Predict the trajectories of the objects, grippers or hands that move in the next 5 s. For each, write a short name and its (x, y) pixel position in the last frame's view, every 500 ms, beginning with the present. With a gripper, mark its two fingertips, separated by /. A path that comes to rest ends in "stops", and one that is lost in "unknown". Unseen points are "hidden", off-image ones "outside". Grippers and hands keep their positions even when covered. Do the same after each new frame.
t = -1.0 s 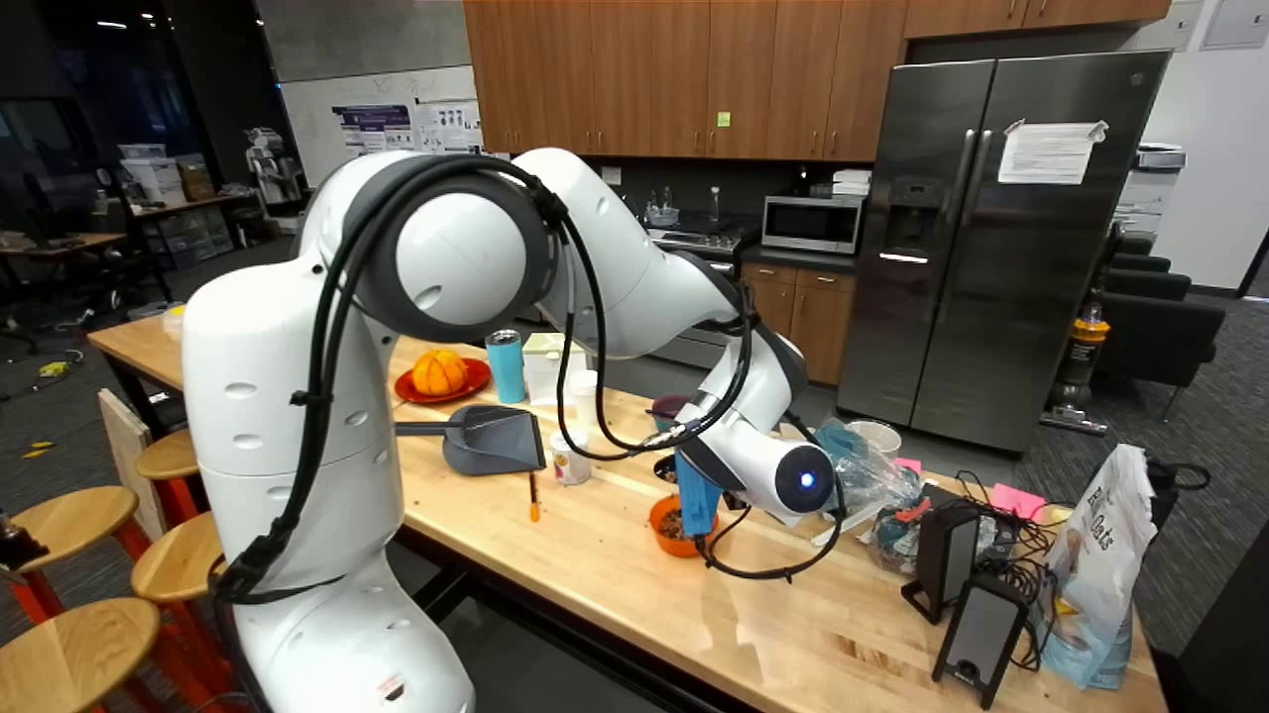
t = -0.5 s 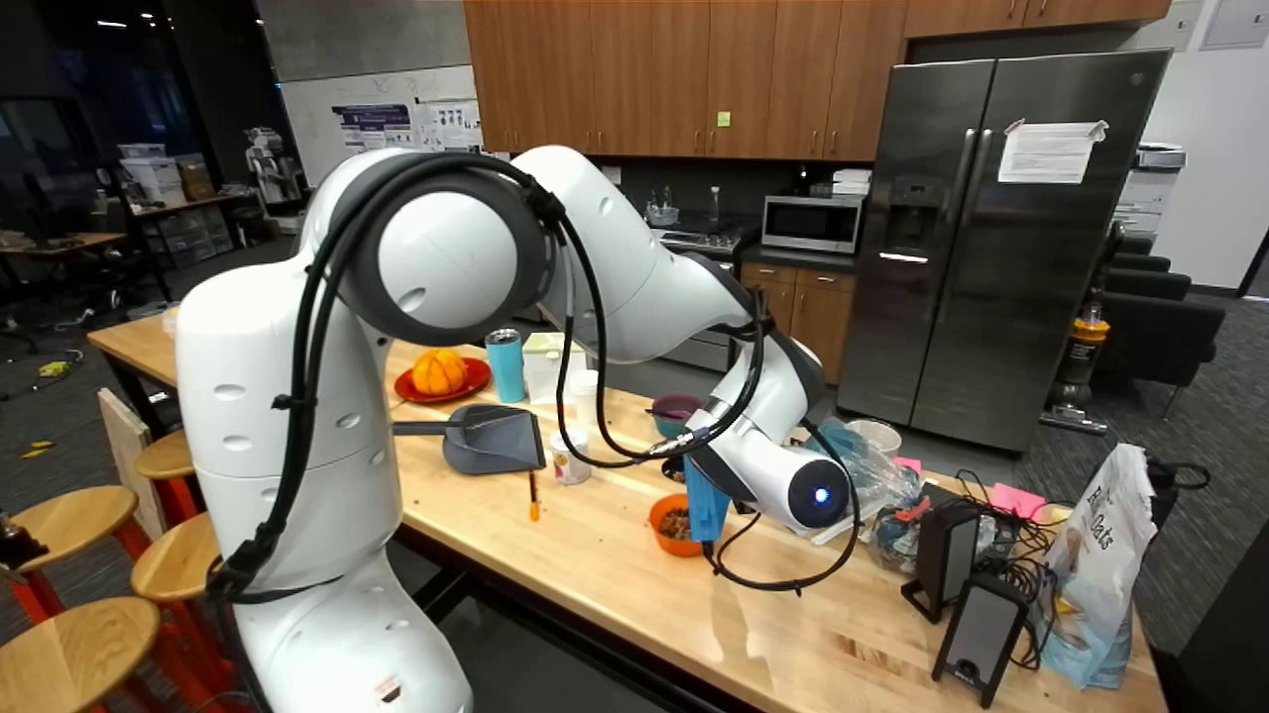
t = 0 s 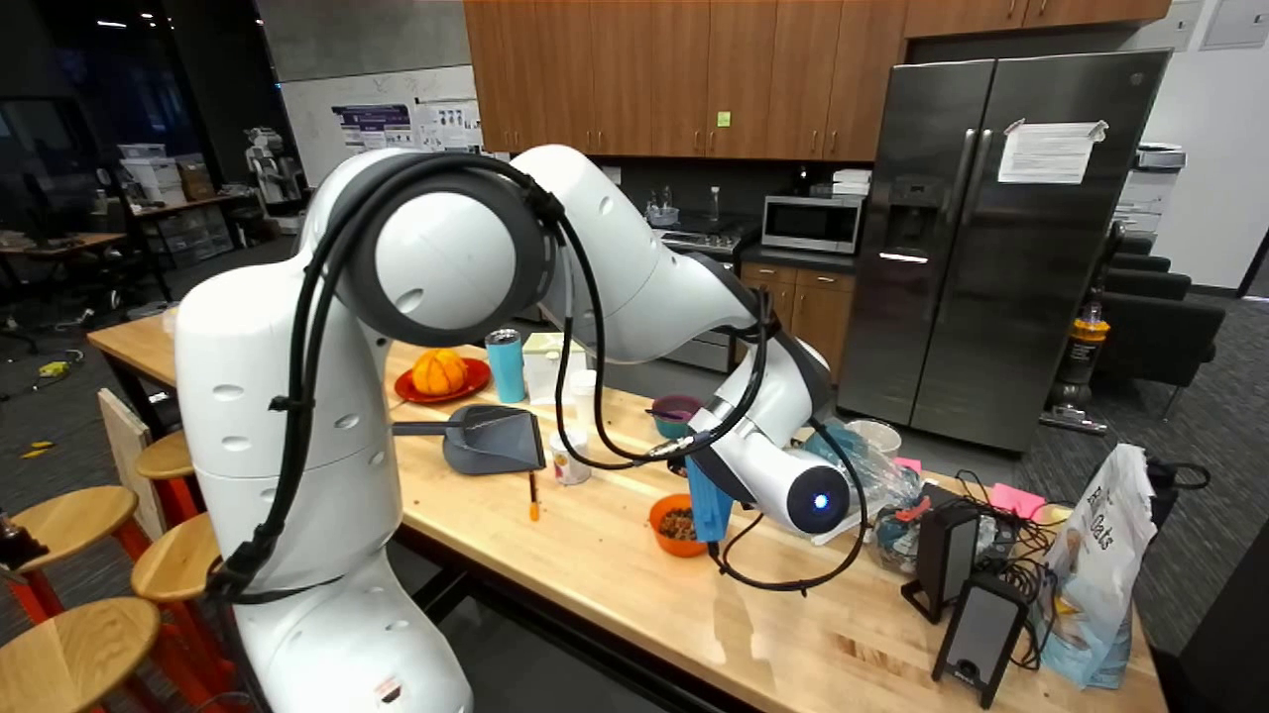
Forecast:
black serving spoon: (716, 475) (718, 472) (718, 466) (717, 463) (716, 460) (708, 466) (701, 487) (695, 512) (690, 499) (685, 475) (680, 458)
gripper: (730, 464)/(728, 452) (728, 456)/(726, 444) (725, 446)/(723, 434) (722, 435)/(719, 423) (723, 427)/(720, 416) (717, 453)/(716, 441) (703, 487)/(704, 474) (700, 518)/(703, 507) (689, 501)/(694, 491) (682, 463)/(687, 455) (679, 463)/(683, 455)

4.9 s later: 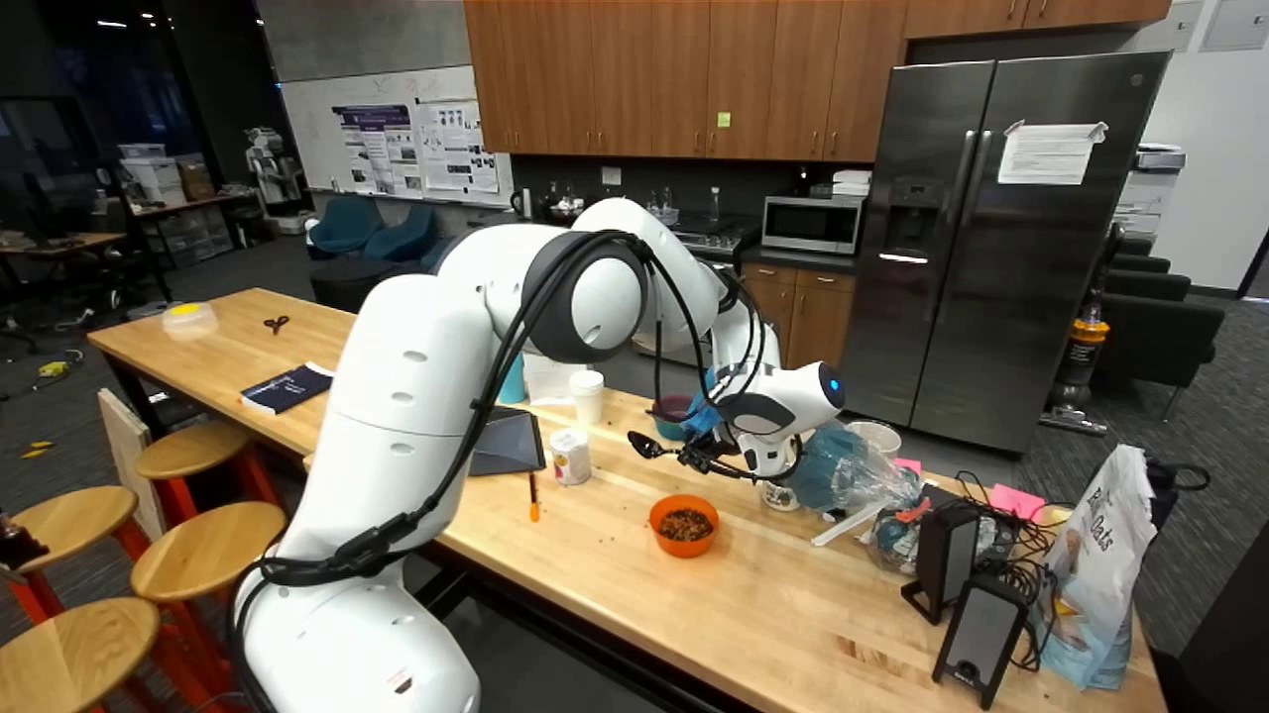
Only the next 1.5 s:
black serving spoon: (680, 456) (679, 470) (680, 480) (680, 483)
gripper: (679, 461)/(683, 453) (679, 473)/(683, 465) (681, 477)/(689, 459) (690, 487)/(699, 452)

